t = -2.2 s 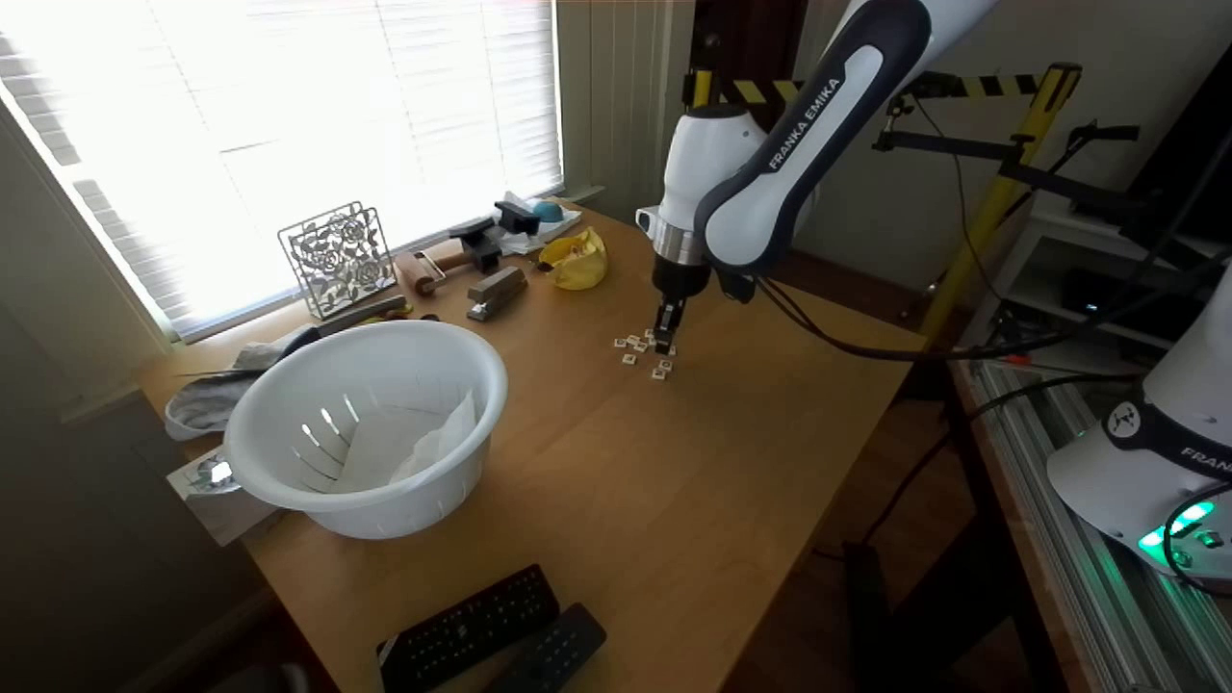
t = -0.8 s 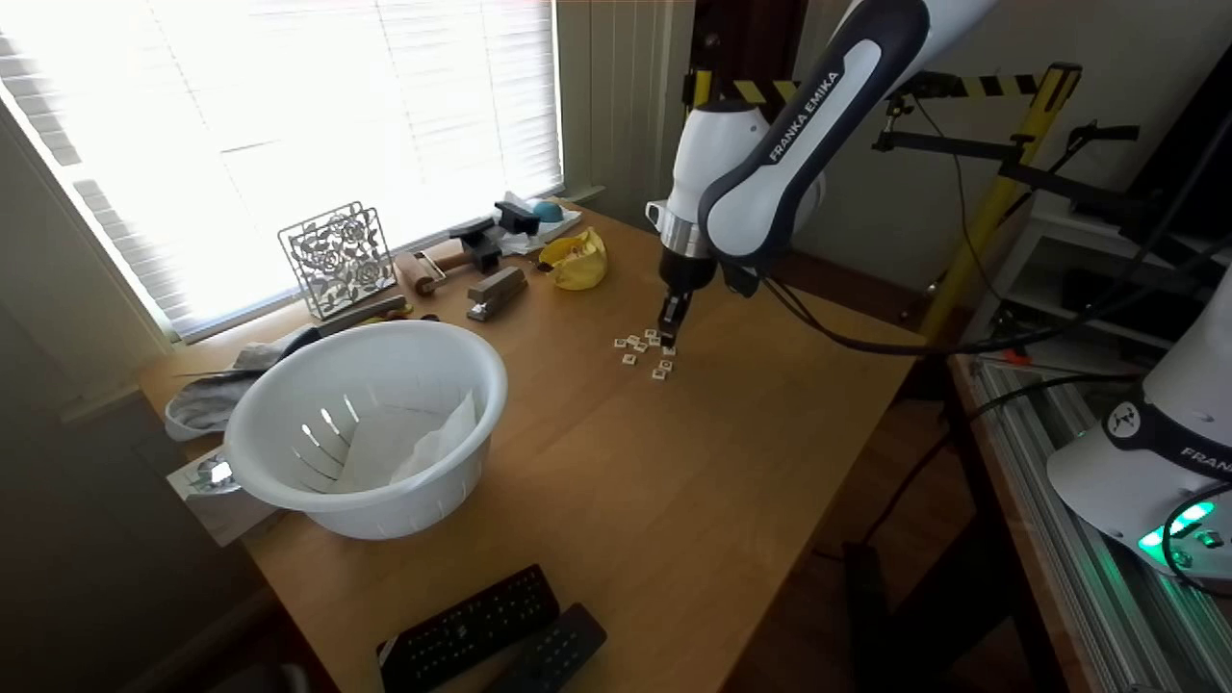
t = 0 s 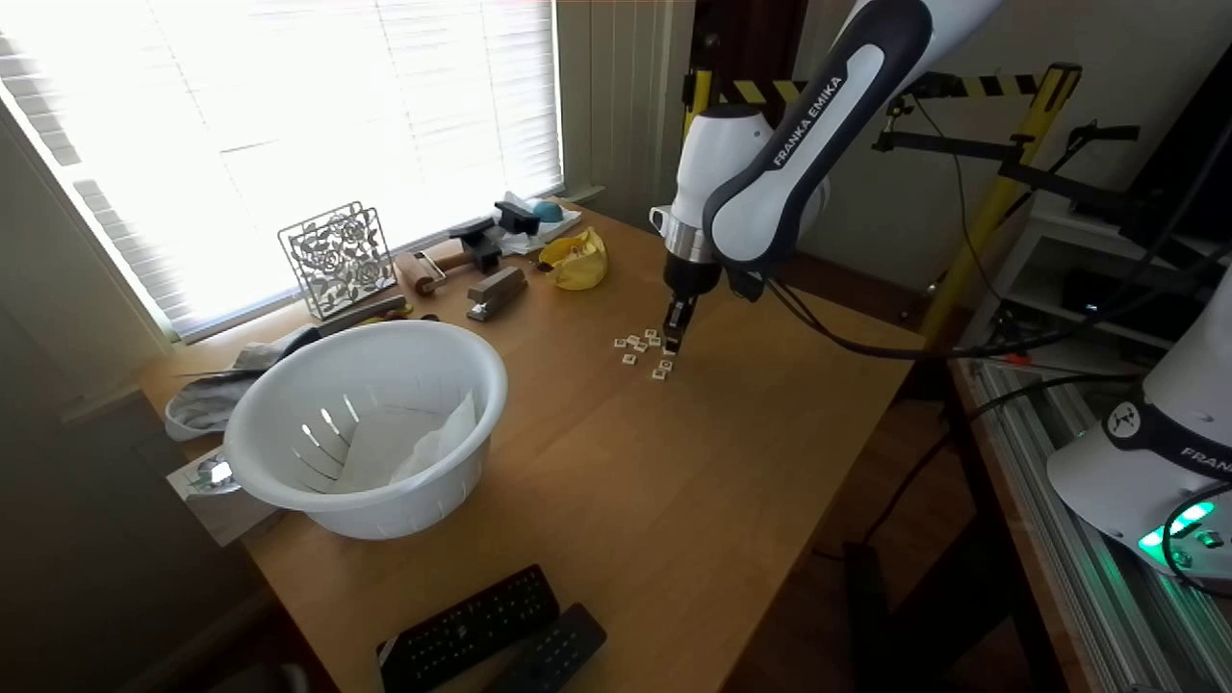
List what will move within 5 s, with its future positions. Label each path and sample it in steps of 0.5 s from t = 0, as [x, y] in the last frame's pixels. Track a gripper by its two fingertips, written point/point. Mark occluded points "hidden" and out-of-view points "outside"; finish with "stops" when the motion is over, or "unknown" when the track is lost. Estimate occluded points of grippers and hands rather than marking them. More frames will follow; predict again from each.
small letter tile: [668, 352] [668, 352] [666, 349] [667, 342] [673, 333] stops
gripper: [672, 350]/[672, 350] [672, 349]/[672, 350] [673, 351]/[673, 351] [669, 343]/[668, 343] [677, 331]/[677, 331] [674, 321]/[674, 321] [664, 311]/[664, 312] [654, 327]/[654, 327] [652, 334]/[652, 335] stops

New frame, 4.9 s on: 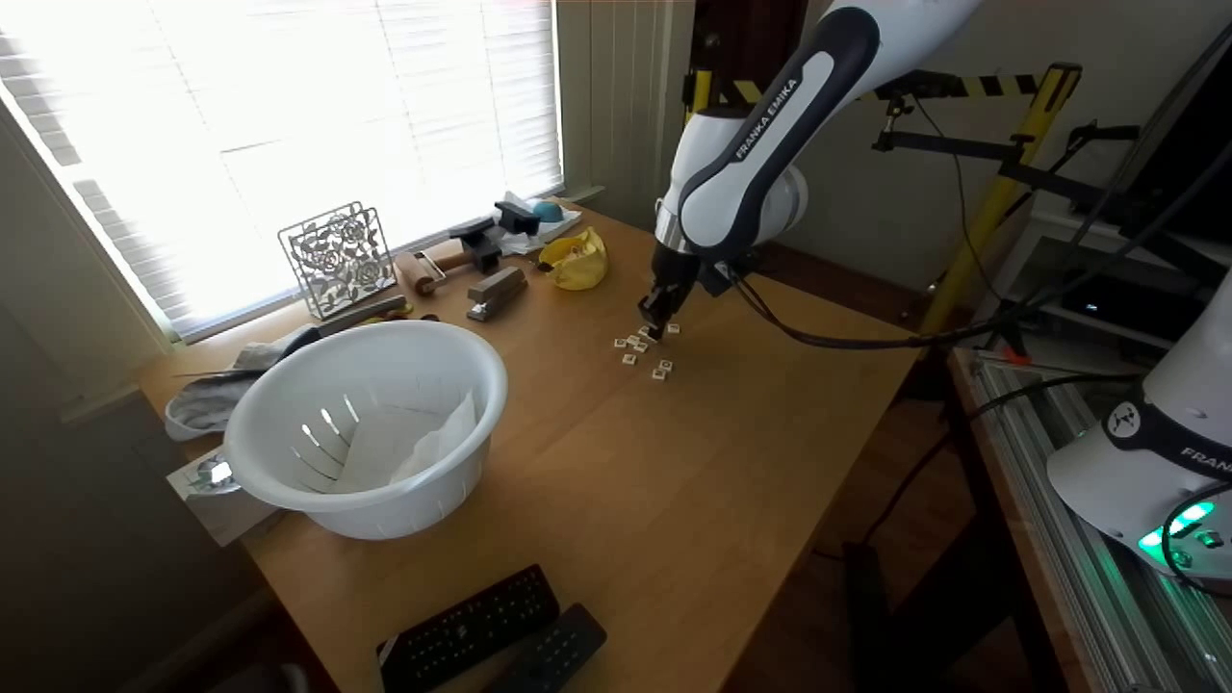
small letter tile: [653, 337] [653, 339] [657, 339] [666, 341] [668, 344] stops
gripper: [655, 338]/[655, 338] [656, 339]/[656, 339] [658, 341]/[658, 341] [670, 343]/[670, 343] [675, 346]/[675, 346] [675, 347]/[675, 347] stops

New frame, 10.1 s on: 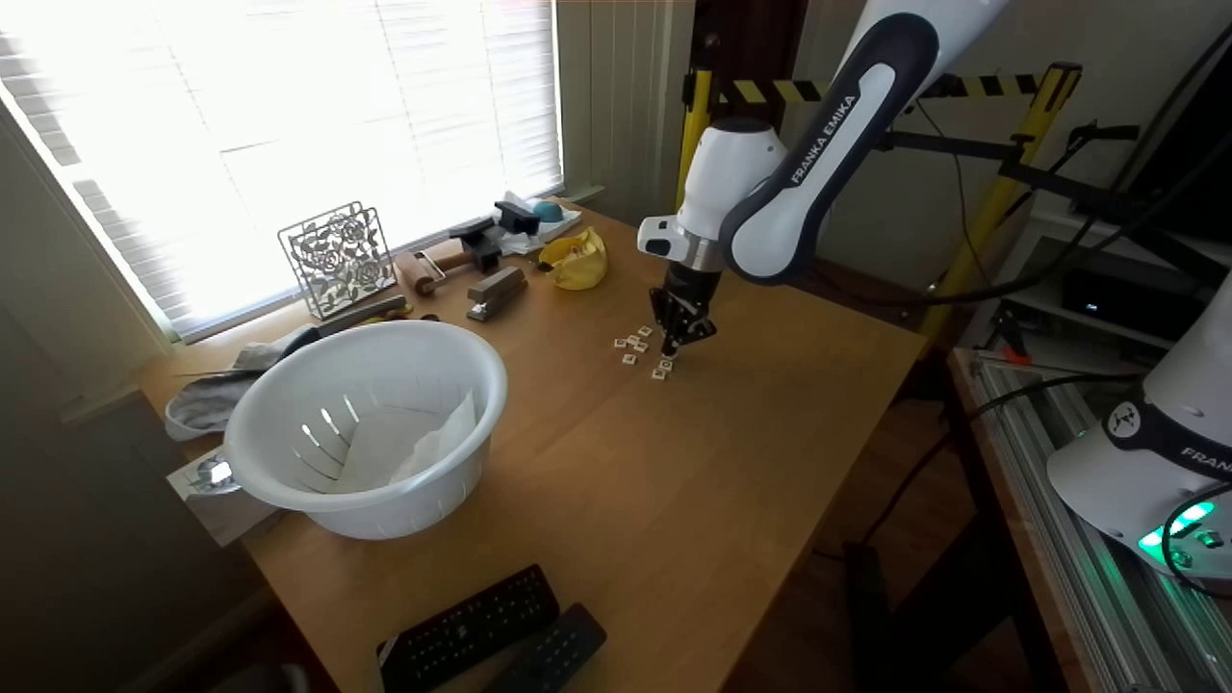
gripper: [668, 354]/[669, 354] [669, 355]/[670, 356] [674, 356]/[674, 357] [670, 350]/[670, 350] [671, 339]/[671, 340] [657, 337]/[657, 337] [643, 334]/[643, 335] [643, 340]/[643, 340] [644, 343]/[644, 343] [651, 341]/[651, 342] [661, 343]/[661, 343]

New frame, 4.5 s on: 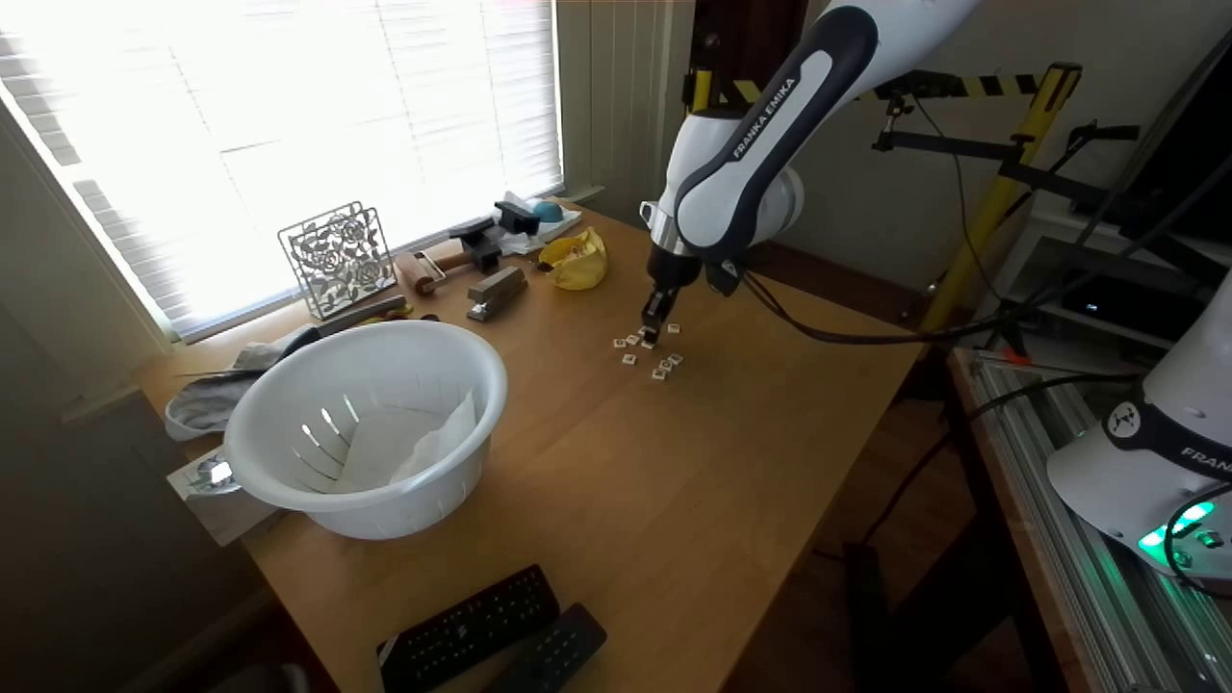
small letter tile: [647, 345] [660, 346] [672, 349] stops
gripper: [651, 341]/[651, 342] [662, 344]/[662, 344] [677, 346]/[677, 346] stops

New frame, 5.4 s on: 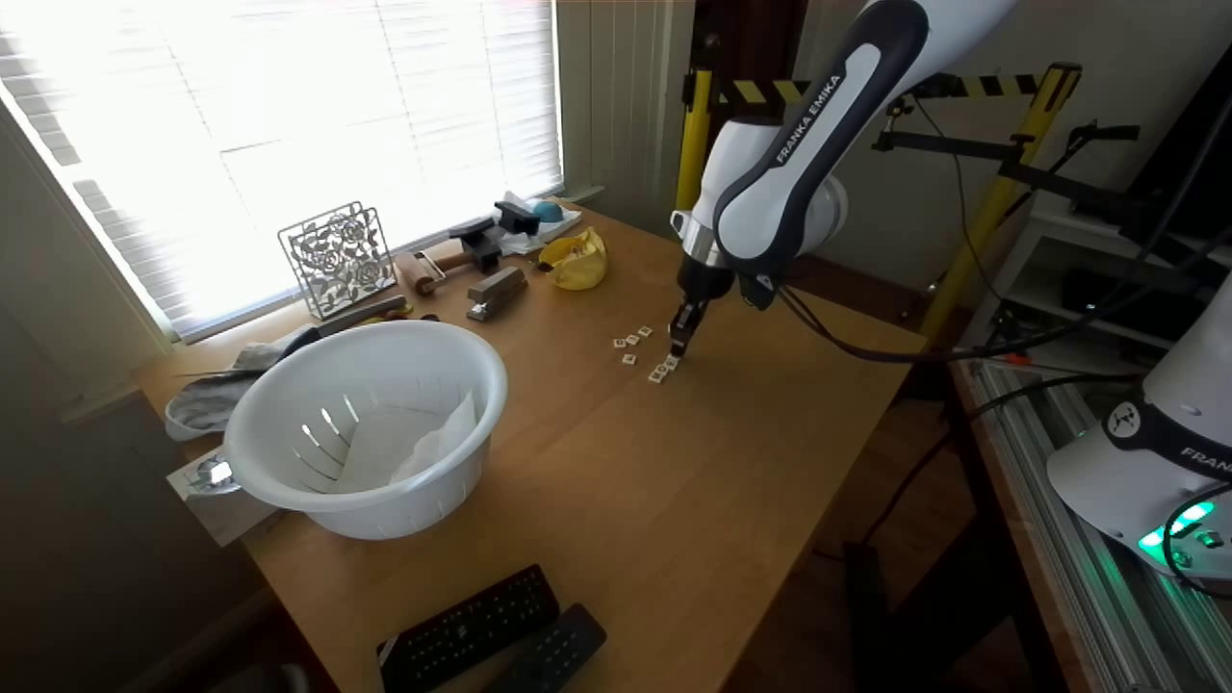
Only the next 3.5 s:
gripper: [678, 355]/[677, 355] [678, 355]/[677, 355] [673, 341]/[668, 349] [675, 328]/[661, 350] [676, 316]/[659, 343] [680, 308]/[663, 336] [688, 297]/[670, 323] [689, 296]/[669, 322]

